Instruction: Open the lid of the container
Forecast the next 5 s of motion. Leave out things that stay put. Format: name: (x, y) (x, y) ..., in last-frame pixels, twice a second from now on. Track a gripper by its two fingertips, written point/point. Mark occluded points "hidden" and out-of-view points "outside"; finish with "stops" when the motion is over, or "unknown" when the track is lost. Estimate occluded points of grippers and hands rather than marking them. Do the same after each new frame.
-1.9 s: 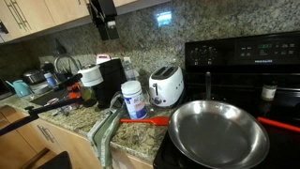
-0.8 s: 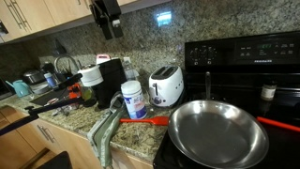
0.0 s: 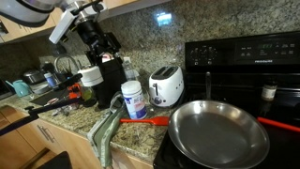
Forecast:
gripper: (120, 65)/(106, 73) (110, 70)/(96, 82) (103, 75)/(89, 85) (104, 72)/(90, 80) (107, 72)/(92, 81) (111, 74)/(96, 83) (117, 67)/(106, 78) (126, 72)/(115, 83) (131, 74)/(120, 83) (133, 73)/(122, 83) (133, 75)/(122, 85)

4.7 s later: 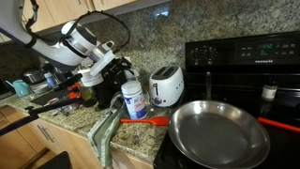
gripper: (133, 75)/(122, 84) (133, 75)/(122, 85) (127, 77)/(116, 86) (128, 76)/(116, 86) (131, 76)/(119, 86) (131, 75)/(120, 84) (129, 70)/(118, 80) (130, 75)/(118, 84) (132, 79)/(120, 88) (132, 78)/(120, 87) (134, 75)/(123, 84)

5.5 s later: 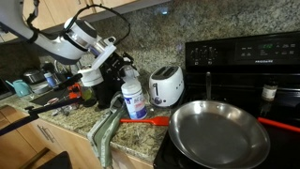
gripper: (136, 71)/(125, 81) (135, 60)/(124, 72) (137, 58)/(127, 71) (143, 54)/(132, 67) (147, 61)/(135, 73) (144, 75)/(130, 84) (140, 80)/(125, 88) (138, 83)/(123, 92) (133, 84)/(120, 93) (132, 80)/(120, 90) (133, 77)/(123, 88)

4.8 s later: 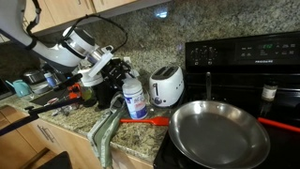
white flip-top lid: (132, 83) (133, 83) (132, 82) (132, 83) (132, 83) (132, 83) (132, 83) (132, 82) (132, 81) (132, 80) (133, 77)
gripper: (133, 78)/(122, 89) (132, 76)/(123, 87) (130, 76)/(120, 87) (129, 70)/(120, 82) (130, 67)/(122, 78) (132, 68)/(123, 80) (129, 69)/(120, 81) (130, 70)/(121, 81) (135, 69)/(126, 80) (137, 67)/(128, 78) (142, 59)/(133, 71)

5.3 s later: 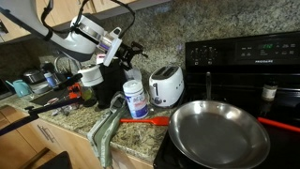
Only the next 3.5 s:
white flip-top lid: (134, 76) (139, 76) (144, 77) (147, 79) stops
gripper: (147, 58)/(138, 70) (151, 60)/(141, 71) (159, 58)/(148, 69) (161, 68)/(148, 76) (157, 81)/(142, 87) (155, 79)/(140, 86) (149, 71)/(135, 79) (148, 67)/(131, 76)

